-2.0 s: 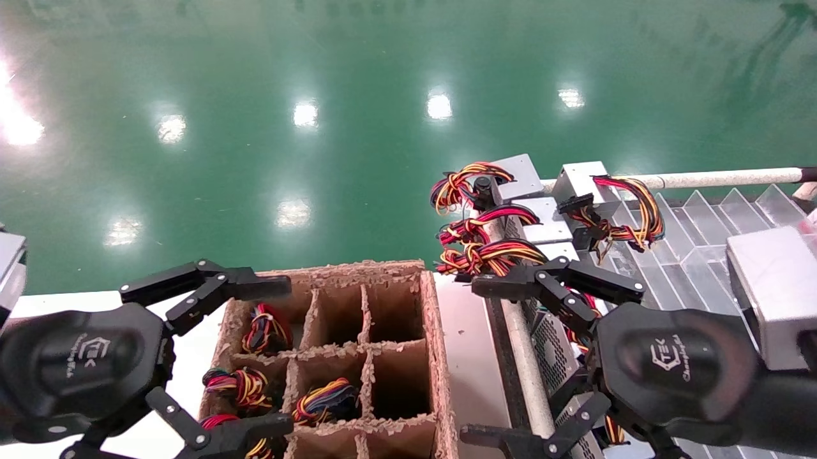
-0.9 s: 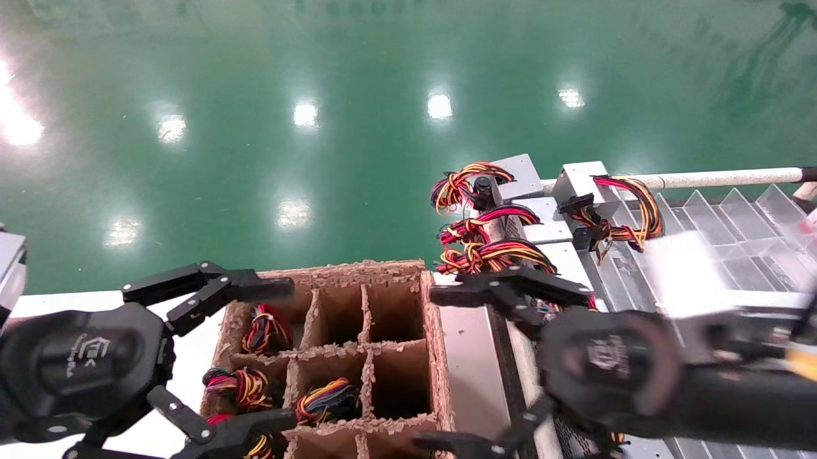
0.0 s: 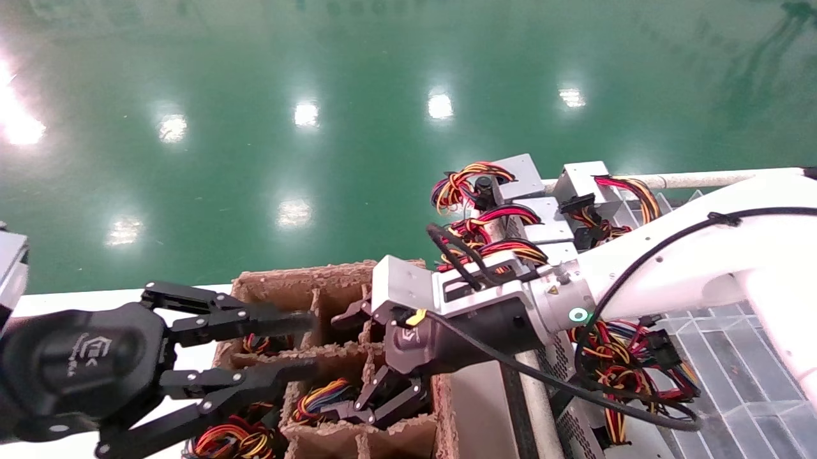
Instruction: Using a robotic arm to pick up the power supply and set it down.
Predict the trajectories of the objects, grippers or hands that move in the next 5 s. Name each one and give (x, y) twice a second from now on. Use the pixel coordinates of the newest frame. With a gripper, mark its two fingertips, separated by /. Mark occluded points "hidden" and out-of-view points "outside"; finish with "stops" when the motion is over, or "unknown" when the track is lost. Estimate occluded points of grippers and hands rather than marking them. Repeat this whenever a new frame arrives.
gray power supply with colored cables: (331, 407) (331, 407) (331, 407) (330, 403) (329, 394) (327, 386) (406, 312) (506, 221) (605, 131) (649, 138) (693, 145)
robot's left gripper: (260, 378)/(260, 328) (264, 358)/(264, 345) stops
robot's right gripper: (329, 412)/(336, 341) (325, 418)/(328, 357) (321, 412)/(323, 376) (323, 405)/(323, 394) (320, 394)/(320, 389) (316, 334)/(316, 330) (305, 230)/(306, 225) (383, 11)/(385, 5) outside outside outside

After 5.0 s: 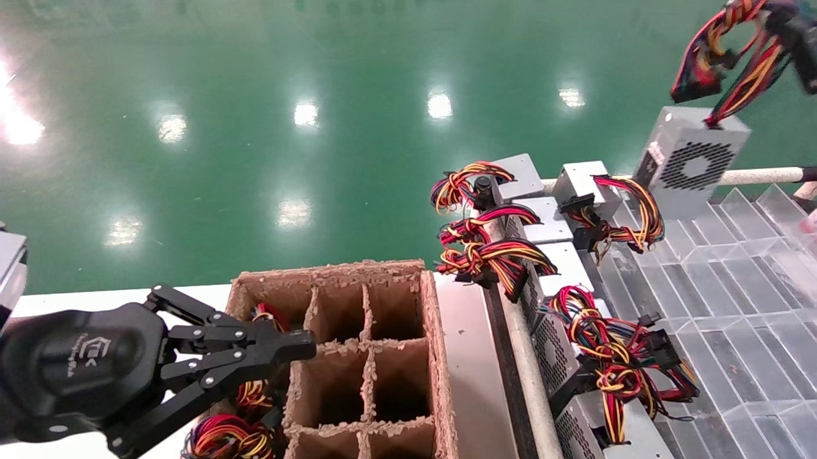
gray power supply with colored cables: (693, 145) (670, 139) (646, 150) (670, 146) (648, 156) (625, 165) (625, 166) (626, 172) stops
robot's right gripper: outside (742, 20)/(745, 20) (694, 47)/(697, 47) (730, 47)/(733, 48) (688, 74)/(691, 75) (626, 73)/(629, 73) (630, 100)/(633, 101) (630, 89)/(636, 89) (594, 79)/(614, 79) (540, 66)/(581, 56) (510, 72)/(559, 47)

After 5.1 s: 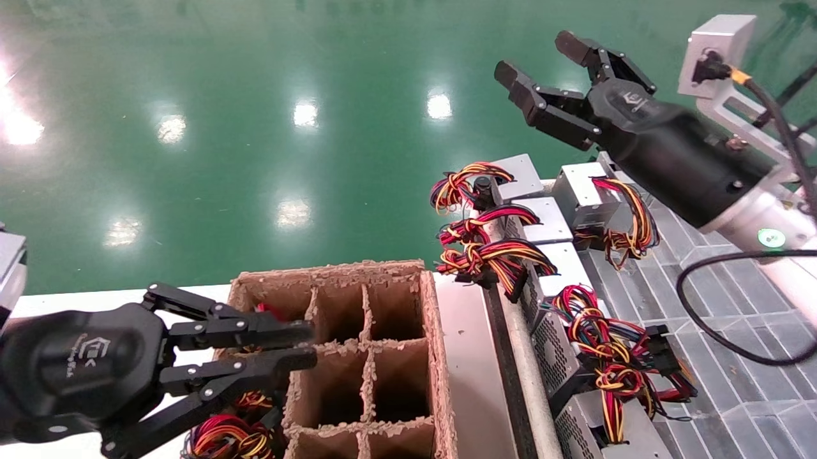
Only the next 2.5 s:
robot's left gripper: (264, 358)/(263, 345) (260, 376)/(260, 329) (248, 406)/(249, 309) (237, 421)/(241, 300) stops
robot's right gripper: (505, 78)/(553, 49) (481, 135)/(522, 87) (463, 257)/(491, 181) (472, 415)/(480, 305) (474, 425)/(481, 313) (473, 417)/(481, 306)

